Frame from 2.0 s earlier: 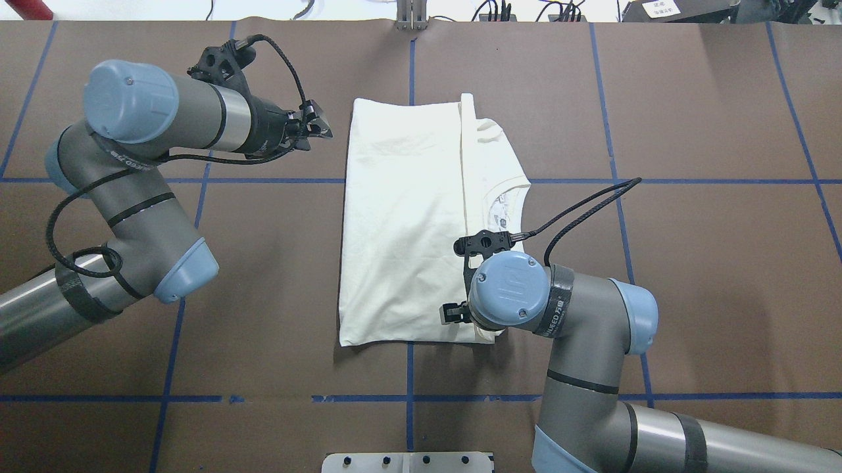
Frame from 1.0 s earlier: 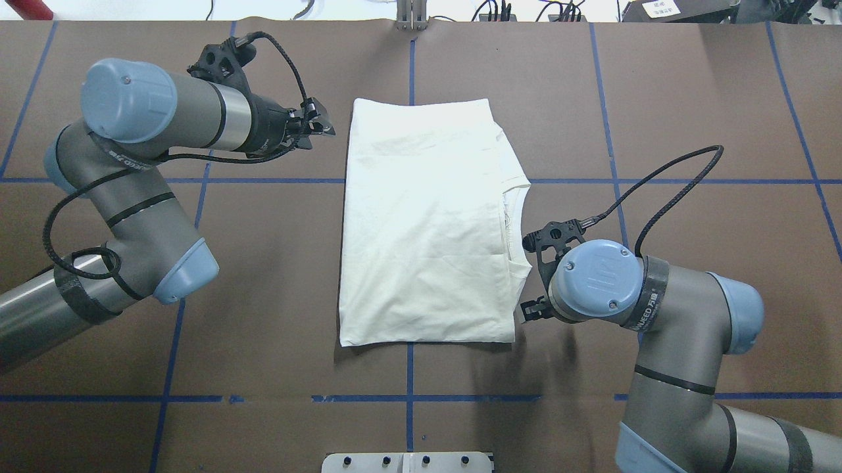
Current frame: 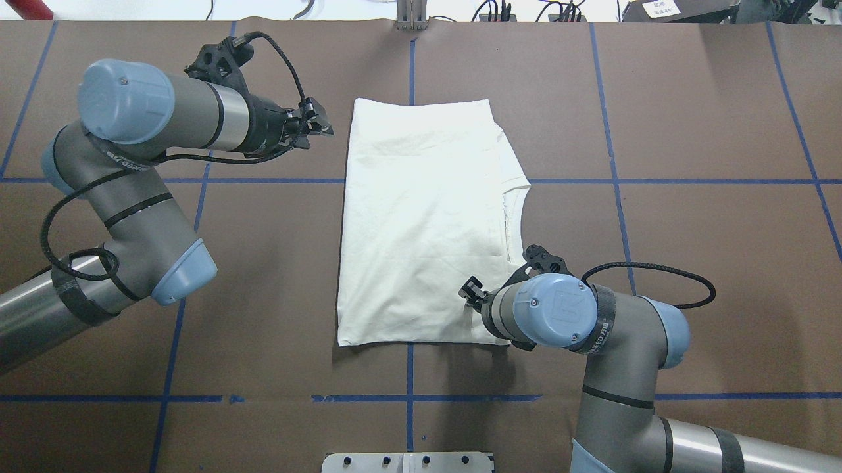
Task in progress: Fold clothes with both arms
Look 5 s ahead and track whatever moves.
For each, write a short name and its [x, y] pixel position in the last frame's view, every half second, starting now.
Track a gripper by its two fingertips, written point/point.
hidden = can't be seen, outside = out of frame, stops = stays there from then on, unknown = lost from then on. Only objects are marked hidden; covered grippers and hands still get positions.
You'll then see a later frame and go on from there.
robot's left gripper: [310, 142]/[331, 130] [310, 144]/[332, 132] [310, 144]/[332, 132] [310, 144]/[333, 131] [310, 144]/[333, 131] [310, 144]/[332, 131] [304, 164]/[326, 149] [327, 267]/[350, 252] [338, 321]/[361, 306] [338, 339]/[361, 325] [350, 345]/[355, 342]
robot's right gripper: [471, 302]/[499, 328] [473, 304]/[499, 330] [480, 312]/[507, 338] [482, 316]/[506, 339] [485, 320]/[501, 336] [491, 327]/[492, 329] [491, 325]/[493, 327] [499, 328]/[501, 330] stops

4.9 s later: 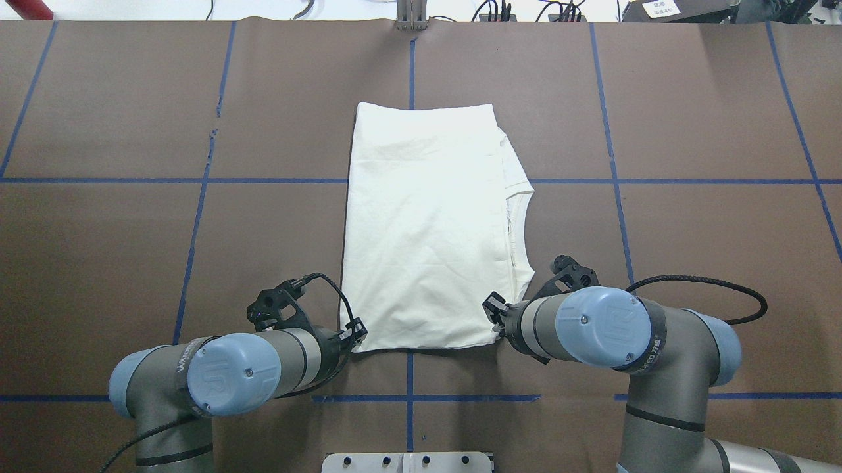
white T-shirt: [432, 229] [431, 233] [428, 260] [424, 286] [424, 258] [426, 240] [426, 234] [425, 228] stops
robot's left gripper: [345, 347]/[359, 338] [348, 343]/[349, 342] [330, 385]/[330, 385] [339, 387]/[340, 386] [344, 265]/[345, 265] [344, 197]/[345, 196] [349, 170]/[350, 169] [338, 151]/[350, 145] [323, 173]/[327, 171] [336, 203]/[336, 203] [343, 226]/[343, 226]
robot's right gripper: [498, 327]/[500, 329] [500, 328]/[502, 330] [503, 364]/[505, 366] [496, 380]/[498, 382] [493, 295]/[495, 297] [492, 229]/[494, 231] [485, 203]/[487, 205] [486, 197]/[488, 199] stops

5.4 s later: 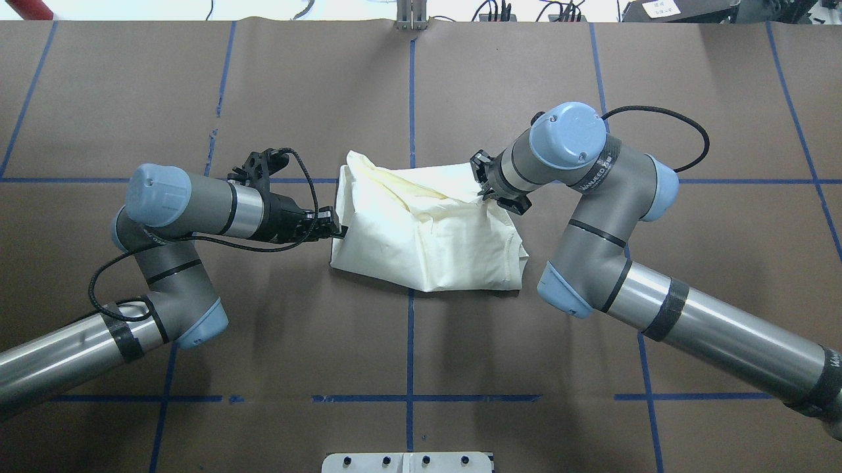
robot's left gripper: [349, 234]/[349, 234] [353, 244]/[353, 243] [345, 274]/[345, 273] [330, 301]/[330, 301] [339, 268]/[339, 268] [373, 240]/[374, 240] [367, 253]/[367, 253] [357, 253]/[357, 253] [345, 257]/[346, 257] [339, 258]/[339, 258] [322, 244]/[322, 243]
robot's right gripper: [483, 193]/[485, 195] [483, 193]/[484, 195] [483, 193]/[485, 194] [484, 192]/[485, 193] [485, 190]/[486, 191] [484, 189]/[486, 191] [484, 187]/[486, 189] [483, 187]/[485, 189] [483, 187]/[485, 189] [484, 186]/[485, 188] [476, 149]/[490, 165]

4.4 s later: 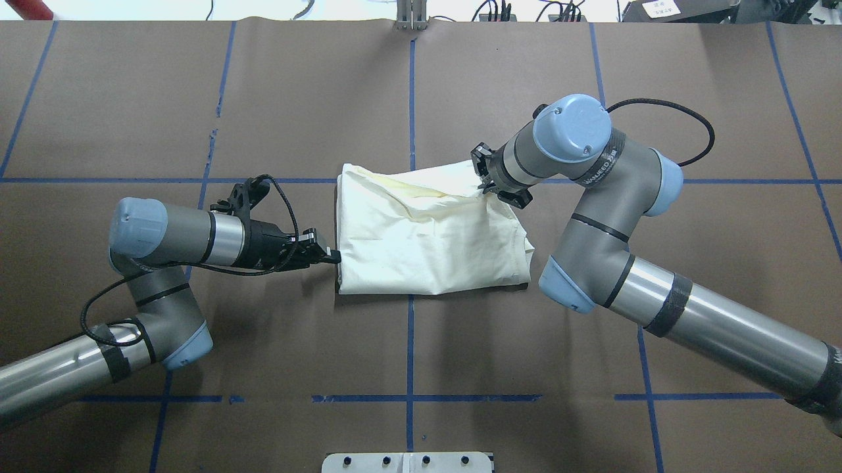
robot's left gripper: [341, 258]/[341, 258] [323, 247]/[323, 246] [341, 226]/[341, 226] [364, 210]/[364, 210] [347, 208]/[347, 207] [316, 194]/[316, 194] [240, 184]/[241, 184] [79, 163]/[79, 163] outside outside outside
robot's right gripper: [484, 186]/[485, 188] [477, 154]/[489, 168] [466, 130]/[497, 167] [456, 147]/[490, 185] [455, 149]/[489, 187] [464, 153]/[498, 190] [535, 150]/[572, 181] [676, 159]/[723, 176] [841, 146]/outside outside outside

